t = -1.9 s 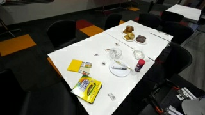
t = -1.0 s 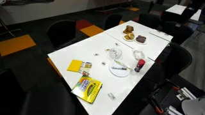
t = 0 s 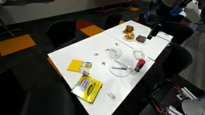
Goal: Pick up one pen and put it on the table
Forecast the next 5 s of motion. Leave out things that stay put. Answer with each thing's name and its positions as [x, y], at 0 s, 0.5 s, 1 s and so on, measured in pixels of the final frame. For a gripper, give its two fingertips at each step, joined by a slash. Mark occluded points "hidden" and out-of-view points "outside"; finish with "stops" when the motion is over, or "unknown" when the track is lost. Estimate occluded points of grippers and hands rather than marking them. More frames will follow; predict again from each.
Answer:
gripper: [151, 28]/[148, 38] [132, 19]/[128, 29] [112, 37]/[107, 45] [104, 48]/[100, 55] [115, 47]/[114, 53] [107, 49]/[106, 56] [106, 51]/[105, 58] [100, 56]/[99, 63] [94, 59]/[94, 67] [92, 62]/[91, 66] [90, 65]/[90, 66]

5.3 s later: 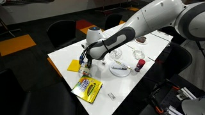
gripper: [89, 67]/[89, 67] [88, 67]/[88, 67] [85, 72]/[85, 72] [84, 72]/[84, 72] [84, 72]/[84, 72] [85, 68]/[84, 71] [85, 68]/[84, 70] [86, 67]/[85, 71] stops

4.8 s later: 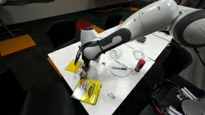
green marker pen: [80, 67] [80, 67] [80, 67] [80, 67] [80, 67] [80, 67] [80, 67] [80, 67] [79, 66] [78, 68] [77, 70]
blue marker pen: [80, 66] [80, 66] [80, 66] [80, 66] [80, 66] [80, 66] [80, 66] [80, 66] [80, 65] [78, 67] [77, 69]
orange marker pen: [80, 65] [80, 65] [80, 65] [80, 65] [80, 65] [80, 65] [80, 65] [80, 65] [80, 65] [79, 67] [77, 69]
gripper: [87, 68]/[86, 71] [86, 69]/[85, 71] [86, 66]/[85, 69] [86, 66]/[85, 69] [88, 67]/[87, 69] [89, 68]/[88, 70] [89, 67]/[88, 70] [89, 67]/[88, 70] [89, 68]/[89, 68] [88, 69]/[88, 69] [86, 73]/[86, 73]

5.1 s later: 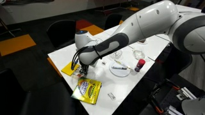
yellow marker tray: [74, 71] [77, 71] [81, 72] [85, 72] [89, 70] [90, 70] [89, 72] [89, 73] [91, 73] [94, 76] [94, 80]
Crayola marker box: [87, 90] [87, 91] [88, 91] [88, 91] [90, 89] [91, 89] [91, 91] [91, 93] [92, 94] [94, 98] [94, 102]
green marker pen: [76, 71] [80, 71] [83, 72] [87, 73] [91, 70] [92, 71] [92, 72] [92, 74] [95, 73] [98, 79] [101, 85]
blue marker pen: [77, 70] [80, 71] [84, 71] [87, 72] [92, 70] [92, 70] [92, 71] [92, 73] [94, 73] [97, 78] [100, 83]
orange marker pen: [77, 69] [80, 70] [84, 71] [87, 71] [92, 69] [93, 69] [92, 71] [92, 72] [94, 72] [97, 76] [98, 80]
gripper: [86, 73]/[86, 74] [89, 74]/[89, 74] [94, 74]/[93, 74] [96, 76]/[96, 77] [101, 73]/[101, 73] [102, 72]/[102, 73] [101, 76]/[101, 76] [102, 78]/[102, 78] [105, 76]/[104, 76] [110, 82]/[110, 83] [110, 92]/[110, 93]

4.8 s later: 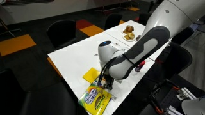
yellow marker tray: [95, 78] [93, 82] stops
Crayola marker box: [95, 100] [92, 104] stops
green marker pen: [100, 82] [103, 90] [114, 91] [125, 80] [126, 71] [122, 68] [118, 70] [119, 70] [122, 69] [123, 71] [122, 71]
blue marker pen: [99, 80] [101, 87] [108, 89] [109, 87] stops
orange marker pen: [99, 78] [98, 82] [99, 81] [103, 81] stops
white plate: hidden hidden [119, 69] [119, 68] [118, 66] [116, 65] [115, 67] stops
black and grey marker: hidden hidden hidden [119, 67] [118, 63] [118, 61] [119, 65] [119, 66] [119, 64] stops
yellow marker pen: hidden hidden hidden [123, 65] [122, 61] [122, 59] stops
small white packet: [113, 97] [115, 101] hidden hidden hidden hidden hidden hidden hidden hidden hidden
gripper: [110, 88]/[110, 88] [113, 99]/[112, 99] [128, 99]/[128, 99] [141, 85]/[141, 85] [139, 69]/[138, 69] [133, 68]/[133, 68] [128, 72]/[128, 73] [130, 69]/[130, 69] [133, 70]/[133, 70] [133, 73]/[133, 73] [131, 70]/[131, 73]

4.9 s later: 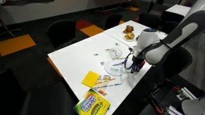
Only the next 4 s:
yellow marker tray: [95, 82] [95, 82] [95, 82] [95, 82] [95, 82] [95, 82] [94, 78] [94, 73] [94, 72]
blue marker pen: [109, 86] [109, 86] [109, 86] [109, 86] [109, 86] [109, 86] [109, 83] [108, 79] [108, 79]
gripper: [132, 71]/[132, 72] [128, 69]/[128, 74] [121, 71]/[123, 79] [117, 77]/[118, 81] [114, 82]/[114, 82] [106, 86]/[106, 86] [99, 84]/[99, 84] [101, 77]/[101, 77] [95, 75]/[95, 75]

